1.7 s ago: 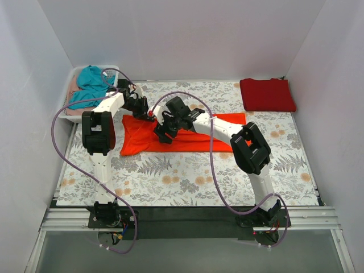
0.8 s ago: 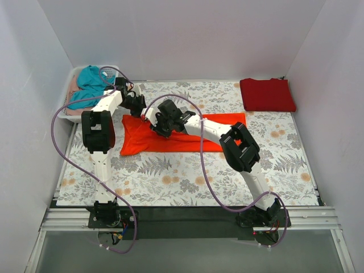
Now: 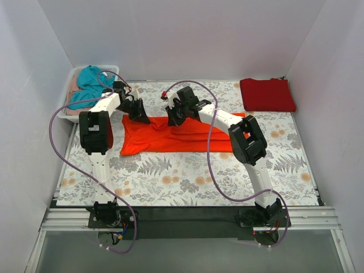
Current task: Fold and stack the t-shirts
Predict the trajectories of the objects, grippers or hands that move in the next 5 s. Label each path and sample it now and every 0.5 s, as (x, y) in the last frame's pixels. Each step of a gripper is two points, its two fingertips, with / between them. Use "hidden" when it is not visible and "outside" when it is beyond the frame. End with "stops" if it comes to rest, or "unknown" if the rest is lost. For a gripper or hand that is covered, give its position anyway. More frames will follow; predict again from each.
orange t-shirt: (185, 134) (185, 134) (185, 134) (185, 134) (185, 134) (185, 134) (185, 134) (186, 134) (187, 134) (188, 137) (188, 142)
robot's left gripper: (150, 123)/(151, 123) (149, 124)/(150, 124) (146, 140)/(147, 140) (134, 133)/(140, 131) (120, 151)/(129, 151) (122, 148)/(127, 148) (123, 151)/(129, 151) (125, 152)/(127, 152) (122, 145)/(123, 145) (123, 157)/(124, 157) (119, 146)/(121, 146)
robot's right gripper: (168, 125)/(168, 125) (170, 126)/(170, 126) (171, 127)/(171, 127) (174, 124)/(181, 118) (216, 147)/(223, 142) (245, 151)/(253, 148) (247, 151)/(254, 151) (249, 152)/(249, 152) (254, 149)/(254, 149) (254, 154)/(254, 154) (250, 177)/(254, 176)

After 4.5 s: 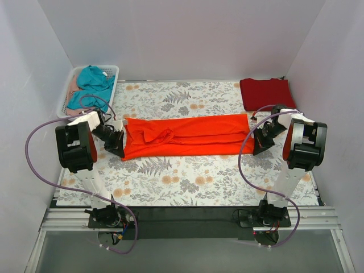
orange t-shirt: (188, 136) (188, 141) (185, 144) (185, 144) (186, 144) (183, 144) (182, 148) (180, 150) (179, 148) (178, 144) (178, 136)
robot's left gripper: (123, 157)/(124, 157) (120, 147)/(121, 147) (124, 129)/(128, 129) (138, 143)/(140, 143) (138, 131)/(140, 131) (147, 112)/(151, 113) (156, 136)/(158, 135) (161, 127)/(163, 127) (158, 127)/(161, 126) (164, 136)/(166, 135) (165, 124)/(168, 124)
robot's right gripper: (254, 154)/(254, 154) (251, 174)/(253, 174) (247, 137)/(251, 135) (236, 143)/(237, 142) (233, 163)/(234, 161) (201, 170)/(202, 167) (204, 171)/(205, 170) (194, 181)/(195, 178) (187, 132)/(190, 129) (187, 134)/(190, 133) (188, 121)/(191, 119)

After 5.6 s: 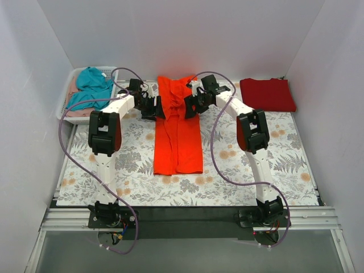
robot's left gripper: (156, 119)/(165, 118) (140, 102)/(155, 113) (147, 162)/(152, 173) (158, 125)/(165, 129) (163, 114)/(172, 113) (162, 119)/(171, 117) (166, 116)/(175, 115) (167, 117)/(176, 116) (164, 117)/(174, 115) (168, 117)/(177, 116) (173, 119)/(182, 118)
robot's right gripper: (186, 117)/(195, 112) (203, 99)/(215, 85) (203, 167)/(204, 158) (195, 166)/(196, 162) (194, 167)/(195, 164) (194, 168)/(195, 165) stops

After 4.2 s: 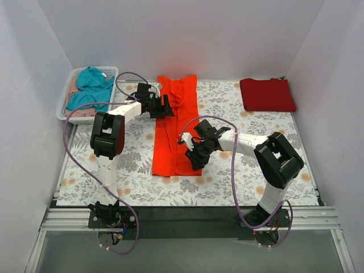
orange t-shirt: (177, 127) (177, 128) (177, 128) (177, 128) (177, 128) (177, 128) (177, 128) (177, 133) (177, 128) (177, 123) (177, 117)
robot's left gripper: (164, 117)/(174, 115) (171, 118)/(180, 117) (173, 118)/(183, 118) (139, 107)/(148, 112) (152, 166)/(154, 176) (156, 169)/(157, 180) (156, 172)/(157, 179) (155, 180)/(155, 182) (158, 163)/(158, 164) (159, 135)/(159, 136) (158, 115)/(159, 116)
robot's right gripper: (193, 170)/(194, 166) (193, 170)/(194, 167) (193, 170)/(194, 167) (196, 169)/(197, 164) (194, 179)/(194, 174) (196, 178)/(196, 174) (194, 174)/(194, 174) (198, 184)/(198, 184) (202, 168)/(202, 168) (200, 143)/(200, 143) (196, 119)/(196, 119)

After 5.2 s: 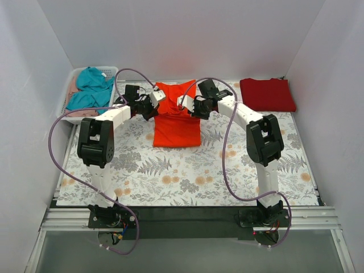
orange t-shirt: (177, 115) (177, 115) (177, 115) (177, 115) (177, 116) (178, 126) (180, 154) (180, 154) (180, 156) (179, 166) (179, 176)
robot's left gripper: (158, 113)/(158, 114) (150, 108)/(157, 116) (157, 133)/(161, 142) (157, 141)/(160, 150) (159, 144)/(159, 146) (158, 149)/(159, 150) (155, 173)/(155, 175) (160, 137)/(161, 138) (158, 157)/(158, 158) (164, 150)/(166, 158) (178, 156)/(177, 164)
robot's right gripper: (197, 117)/(197, 117) (199, 113)/(200, 106) (194, 137)/(195, 131) (195, 152)/(196, 145) (196, 144)/(196, 144) (201, 149)/(201, 149) (203, 170)/(203, 170) (199, 145)/(199, 145) (199, 163)/(199, 163) (193, 146)/(194, 143) (179, 154)/(180, 154)

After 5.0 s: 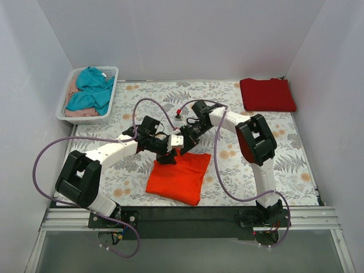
orange t-shirt: (179, 177) (179, 177) (179, 177) (180, 172) (180, 172) (181, 172) (181, 171) stops
robot's left gripper: (177, 156)/(177, 163) (177, 166)/(177, 170) (182, 162)/(181, 163) (184, 150)/(184, 151) (183, 151)/(183, 152) (183, 149)/(183, 151) (185, 145)/(185, 146) (183, 146)/(183, 153) (169, 124)/(173, 131) (165, 143)/(171, 146) (166, 143)/(172, 144)
robot's right gripper: (180, 154)/(181, 154) (178, 159)/(178, 159) (178, 161)/(179, 161) (179, 164)/(179, 164) (178, 159)/(179, 158) (182, 157)/(183, 156) (183, 160)/(183, 160) (189, 140)/(193, 135) (206, 144)/(211, 140) (206, 154)/(211, 151) (207, 158)/(211, 155)

